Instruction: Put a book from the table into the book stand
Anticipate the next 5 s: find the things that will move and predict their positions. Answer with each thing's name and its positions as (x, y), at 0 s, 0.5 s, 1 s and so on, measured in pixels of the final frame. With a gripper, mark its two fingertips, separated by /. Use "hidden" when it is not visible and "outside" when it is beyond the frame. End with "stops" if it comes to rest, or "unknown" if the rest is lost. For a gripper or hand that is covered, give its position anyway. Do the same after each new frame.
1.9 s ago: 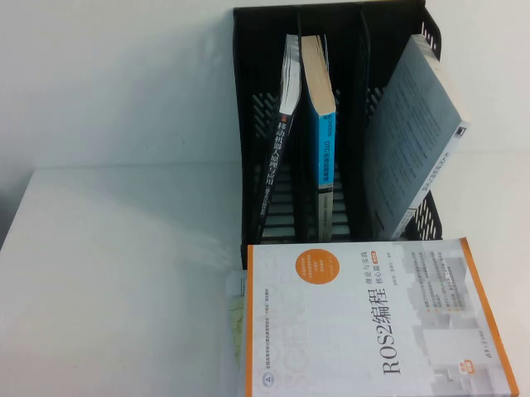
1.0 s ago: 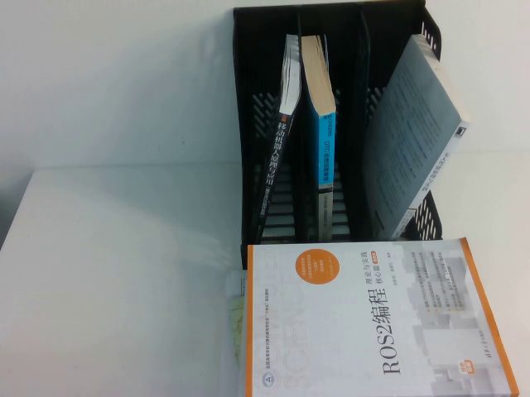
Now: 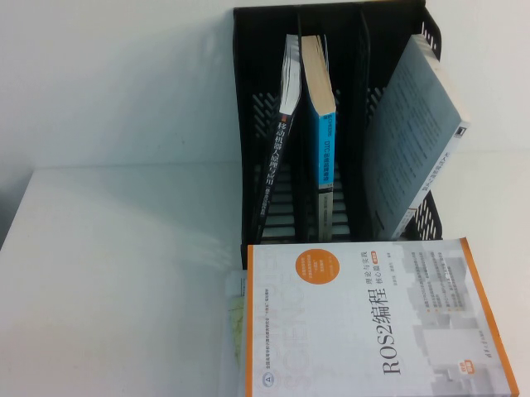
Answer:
white and orange ROS2 book: (373, 321) (373, 321) (373, 321) (373, 321) (373, 321) (373, 321) (373, 321) (373, 321) (373, 321) (371, 321) (344, 322)
robot's left gripper: outside outside outside outside outside (67, 273)/(67, 273) (163, 303)/(163, 303) (176, 300)/(176, 299) (168, 309)/(168, 309) stops
robot's right gripper: outside outside outside outside outside outside outside (491, 322)/(491, 322) (487, 308)/(487, 308) (505, 309)/(505, 309) (468, 315)/(468, 315)

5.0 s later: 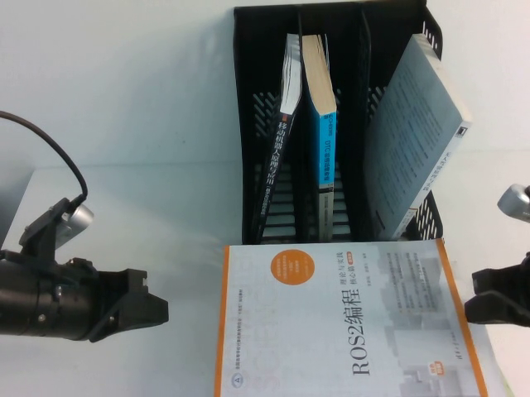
white and orange ROS2 book: (344, 322) (306, 325) (298, 325) (298, 325) (302, 314) (187, 202) (249, 212) (213, 152) (191, 118) (160, 82) (190, 80)
robot's left gripper: (167, 311)/(167, 311) (167, 311)/(167, 311) (152, 318)/(180, 305) (191, 345)/(220, 318) (222, 322)/(225, 317) (133, 169)/(141, 166) (205, 143)/(213, 139) (170, 99)/(180, 98) (137, 33)/(148, 33) outside outside
robot's right gripper: (468, 315)/(468, 315) (433, 324)/(433, 324) (429, 328)/(429, 328) (428, 333)/(428, 333) (431, 334)/(431, 334) (435, 295)/(435, 295) (434, 283)/(434, 283) (422, 273)/(422, 273) (383, 219)/(383, 219) stops

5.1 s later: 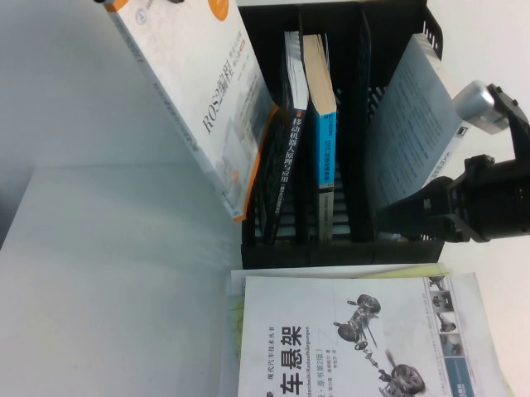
white and orange ROS2 book: (199, 81) (232, 103) (244, 87) (256, 71) (259, 55) (234, 45) (235, 47) (234, 62) (256, 92) (251, 108) (266, 127)
robot's left gripper: outside (219, 21)/(228, 18) (274, 26)/(283, 25) outside outside outside outside outside outside (240, 16)/(250, 15) (235, 11)/(266, 10)
robot's right gripper: (382, 221)/(382, 221) (392, 238)/(392, 238) (395, 242)/(395, 242) (397, 238)/(397, 238) (396, 242)/(396, 242) (395, 243)/(395, 243) (396, 242)/(396, 242) (397, 240)/(397, 240) (401, 244)/(401, 244) (402, 241)/(402, 241) (406, 246)/(406, 246)

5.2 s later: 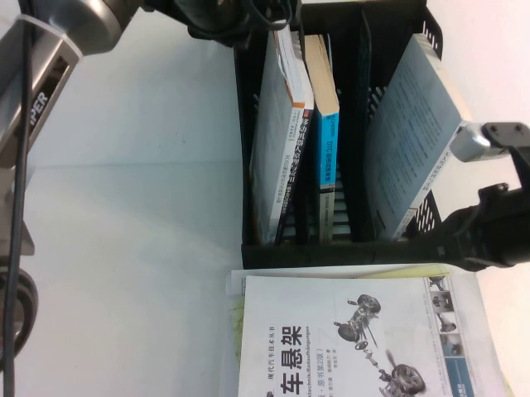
robot's left gripper: (239, 39)/(244, 39) outside (252, 148)/(252, 148) (221, 302)/(221, 302) (36, 309)/(37, 309) outside outside outside stops
robot's right gripper: (416, 248)/(416, 248) outside outside outside outside outside outside outside outside outside outside

